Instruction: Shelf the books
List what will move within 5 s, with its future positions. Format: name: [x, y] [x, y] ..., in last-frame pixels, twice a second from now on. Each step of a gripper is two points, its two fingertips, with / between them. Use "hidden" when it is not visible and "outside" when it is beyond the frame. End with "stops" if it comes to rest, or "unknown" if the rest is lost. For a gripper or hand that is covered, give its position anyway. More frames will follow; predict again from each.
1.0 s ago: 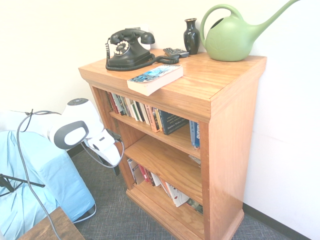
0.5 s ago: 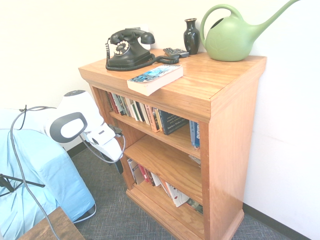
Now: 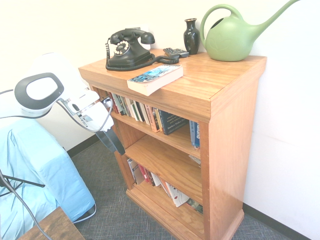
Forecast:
blue paperback book: [155, 79] [155, 79] [155, 79] [155, 79] [155, 79] [155, 79] [156, 79] [156, 79] [156, 78] [148, 79] [127, 94]
gripper: [127, 148]/[119, 146] [121, 109]/[117, 117] [126, 85]/[124, 101] [138, 82]/[136, 101] [142, 77]/[141, 97] [148, 74]/[147, 95] [149, 73]/[149, 94] [150, 77]/[150, 90] [150, 80]/[150, 85] [145, 86]/[144, 90] [114, 110]/[113, 112]

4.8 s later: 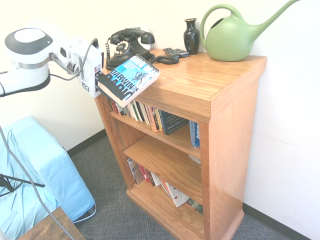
blue paperback book: [129, 80] [124, 115] [126, 139] [143, 134] [151, 136] [157, 135] [161, 133] [165, 130] [168, 127] [169, 124] [170, 122]
gripper: [125, 94]/[125, 97] [114, 143]/[112, 143] [127, 156]/[125, 155] [143, 150]/[141, 149] [154, 149]/[152, 149] [157, 148]/[155, 147] [160, 145]/[158, 145] [164, 141]/[162, 140] [168, 139]/[165, 138] [170, 133]/[168, 132] [170, 132]/[168, 132]

